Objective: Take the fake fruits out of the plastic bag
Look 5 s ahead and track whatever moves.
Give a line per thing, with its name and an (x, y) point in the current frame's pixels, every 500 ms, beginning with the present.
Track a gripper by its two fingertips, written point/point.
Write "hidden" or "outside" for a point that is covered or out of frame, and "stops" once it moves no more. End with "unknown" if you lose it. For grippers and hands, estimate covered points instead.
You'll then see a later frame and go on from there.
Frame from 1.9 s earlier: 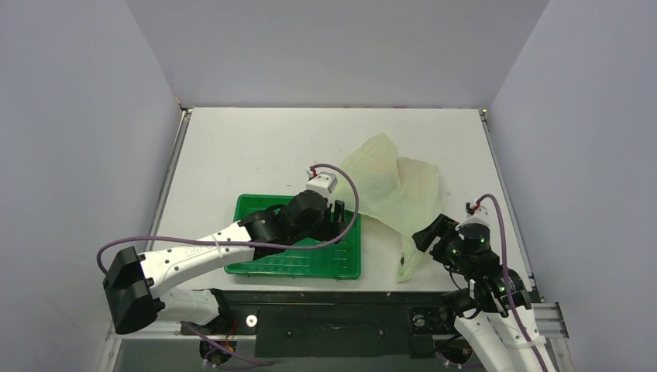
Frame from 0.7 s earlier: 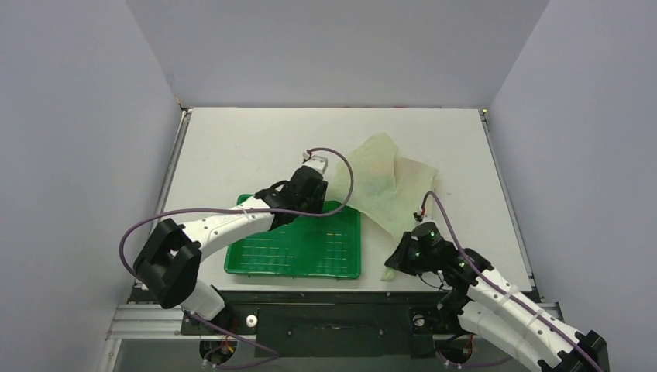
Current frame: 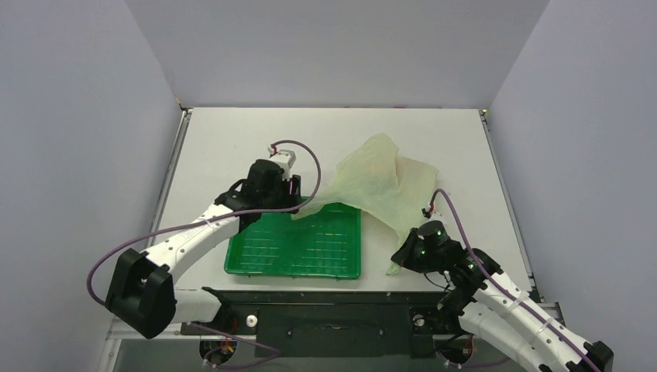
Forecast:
pale green plastic bag: (385, 191) (386, 187) (383, 185) (379, 182) (379, 183) (382, 190) (385, 193) (385, 193) (386, 198) (387, 202) (390, 205)
robot's left gripper: (288, 200)/(302, 203) (309, 197)/(309, 197) (306, 158)/(306, 158) (281, 157)/(291, 158) (278, 155)/(290, 155) (283, 196)/(293, 195) (275, 223)/(283, 223) (291, 230)/(296, 229) (347, 227)/(353, 228) (369, 207)/(376, 209) (377, 207)/(384, 209)
robot's right gripper: (392, 259)/(392, 259) (393, 257)/(393, 257) (386, 250)/(386, 250) (385, 251)/(393, 252) (386, 226)/(414, 226) (361, 216)/(386, 202) (354, 219)/(376, 205) (378, 205)/(378, 205) (380, 205)/(380, 205) (386, 214)/(386, 214) (387, 217)/(387, 217)

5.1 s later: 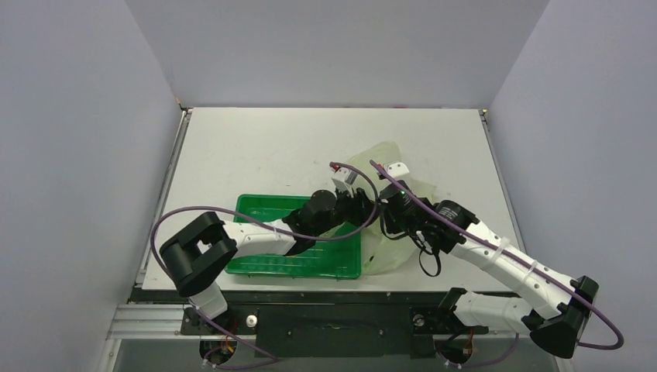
pale green plastic bag: (390, 206) (394, 206) (393, 196) (397, 203) (400, 203) (400, 203) (403, 200) (404, 200) (403, 202) (403, 213) (403, 218)
robot's left gripper: (378, 205)/(385, 208) (378, 196)/(387, 199) (368, 182)/(377, 185) (365, 202)/(373, 204) (386, 199)/(393, 203) (382, 191)/(393, 195) (383, 181)/(398, 185) (388, 193)/(388, 193) (394, 189)/(396, 189) (407, 267)/(409, 268) (400, 241)/(409, 247)
robot's right gripper: (388, 217)/(388, 217) (391, 217)/(391, 217) (400, 221)/(400, 221) (403, 241)/(403, 241) (397, 232)/(397, 232) (396, 229)/(396, 229) (395, 228)/(395, 228) (399, 233)/(399, 233) (403, 234)/(403, 234) (419, 246)/(443, 257) (415, 239)/(435, 248)

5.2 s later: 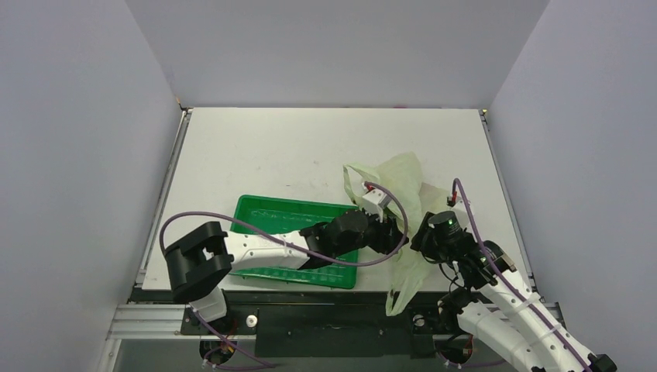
dark green fake avocado: hidden hidden hidden hidden hidden hidden (376, 238) (337, 241) (310, 240) (300, 239) hidden
robot's left gripper: (398, 233)/(408, 238) (385, 225)/(403, 235) (386, 205)/(409, 218) (390, 196)/(415, 208) (392, 200)/(408, 208) (398, 194)/(414, 203) (378, 228)/(392, 235) (330, 248)/(344, 254) (295, 246)/(311, 248) (292, 244)/(309, 246) (292, 244)/(317, 246)
robot's right gripper: (414, 241)/(428, 247) (421, 242)/(421, 242) stops

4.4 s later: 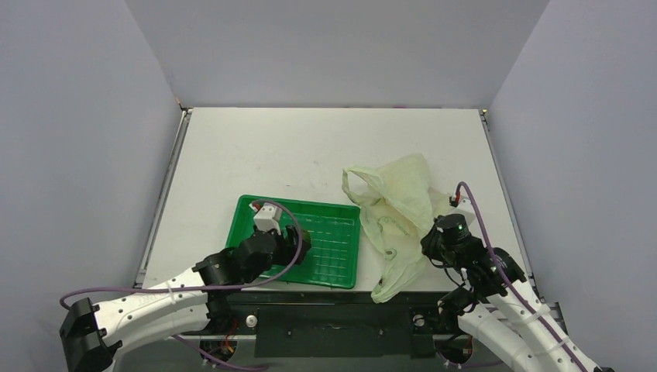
dark green fake avocado: (300, 239) hidden hidden hidden (316, 223) (316, 223) (316, 223) (316, 223) (316, 223) hidden hidden
robot's left gripper: (291, 243)/(308, 245) (291, 244)/(314, 247) (310, 239)/(332, 244) (377, 239)/(395, 250) (387, 254)/(404, 265) (352, 240)/(369, 251) (321, 240)/(337, 249) (335, 245)/(354, 255) (378, 225)/(396, 238) (395, 213)/(411, 225) (396, 195)/(416, 205)
robot's right gripper: (422, 242)/(422, 242) (419, 242)/(419, 242) (419, 244)/(419, 244) (419, 253)/(419, 253) (420, 252)/(436, 259) (391, 226)/(418, 219) (375, 222)/(395, 209) (386, 207)/(386, 207) (390, 206)/(390, 206) stops

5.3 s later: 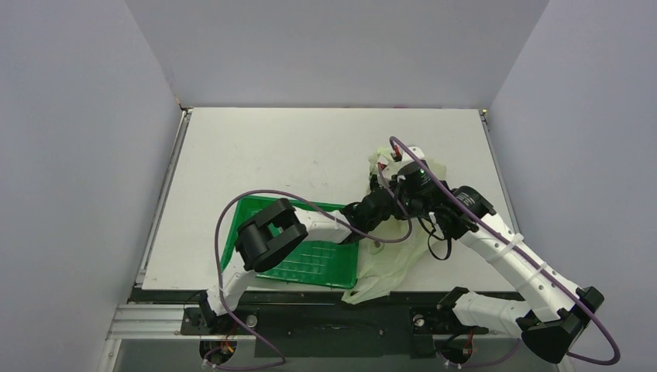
pale green plastic bag: (400, 223) (402, 225) (404, 228) (404, 233) (402, 234) (402, 234) (404, 226) (406, 229) (406, 238) (406, 245) (402, 238)
robot's left gripper: (396, 190)/(419, 197) (402, 192)/(423, 197) (407, 200)/(419, 203) (397, 206)/(404, 209) (394, 205)/(412, 212) (390, 202)/(411, 212) (400, 199)/(424, 211) (411, 201)/(422, 207) (400, 217)/(405, 221) (400, 235)/(415, 246) (397, 260)/(408, 279)
robot's right gripper: (392, 207)/(392, 207) (397, 210)/(397, 210) (394, 213)/(394, 213) (411, 218)/(411, 218) (414, 217)/(414, 217) (417, 217)/(417, 217) (414, 214)/(414, 214) (416, 219)/(416, 219) (430, 219)/(430, 219) (431, 220)/(431, 220) (417, 199)/(417, 199)

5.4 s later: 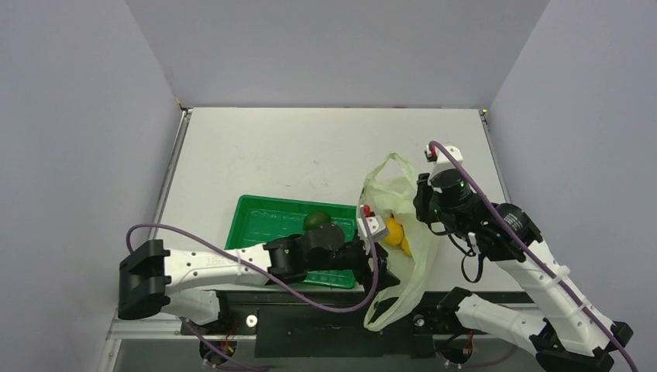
pale green plastic bag: (399, 233) (402, 238) (404, 243) (395, 226) (390, 207) (386, 203) (350, 169) (324, 155) (322, 183) stops
yellow fake fruit: (392, 232) (390, 234) (388, 235) (391, 234) (388, 223) (389, 223) hidden hidden (321, 191) stops
yellow fake fruit: (408, 246) hidden hidden (404, 245) hidden hidden hidden hidden (343, 194) stops
red fake fruit: hidden hidden hidden hidden (397, 214) (399, 214) (367, 181) (338, 165) (328, 186) stops
robot's left gripper: (389, 256)/(400, 279) (387, 214)/(405, 242) (415, 210)/(423, 226) (398, 195)/(398, 195) (399, 168)/(399, 168) (396, 158)/(396, 158) (337, 122)/(337, 122) (300, 124)/(300, 124) (294, 151)/(302, 153) (286, 146)/(309, 165) (297, 157)/(307, 161)
robot's right gripper: (415, 202)/(417, 201) (412, 224)/(433, 225) (434, 214)/(455, 221) (486, 217)/(510, 232) (408, 228)/(435, 235) (400, 228)/(415, 234) (400, 161)/(400, 161) (377, 169)/(380, 169) (367, 195)/(389, 190) (365, 204)/(392, 212) (368, 209)/(373, 211)

